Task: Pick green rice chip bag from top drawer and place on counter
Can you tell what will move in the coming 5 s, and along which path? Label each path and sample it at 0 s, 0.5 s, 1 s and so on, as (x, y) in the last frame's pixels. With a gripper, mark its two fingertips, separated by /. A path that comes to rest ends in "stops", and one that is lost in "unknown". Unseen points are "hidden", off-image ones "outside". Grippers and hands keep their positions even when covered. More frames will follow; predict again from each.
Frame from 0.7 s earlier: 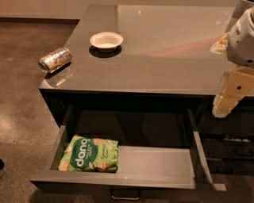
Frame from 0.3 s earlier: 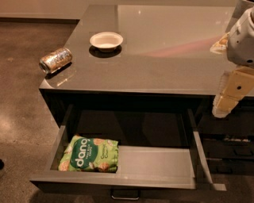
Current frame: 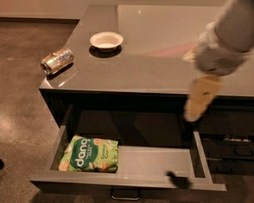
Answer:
green rice chip bag: (90, 154) (90, 154) (90, 154) (90, 154) (90, 154) (90, 154) (90, 154) (89, 155) (89, 155) (88, 152) (86, 143)
robot gripper: (190, 119)/(185, 58) (166, 128)/(160, 71) (143, 139)/(140, 89) (125, 149)/(125, 107) (114, 157)/(115, 122) (108, 164)/(110, 130) (102, 170)/(104, 138) (101, 169)/(102, 144) (99, 167)/(101, 150) (98, 162)/(99, 151) (96, 150)/(96, 141)

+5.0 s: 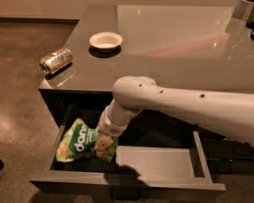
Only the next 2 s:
green rice chip bag: (86, 143) (94, 118) (102, 94) (114, 76) (130, 59)
robot gripper: (96, 150)/(96, 141) (105, 125)/(104, 115) (114, 99)/(112, 88) (124, 80)/(123, 70) (137, 62)/(137, 54)

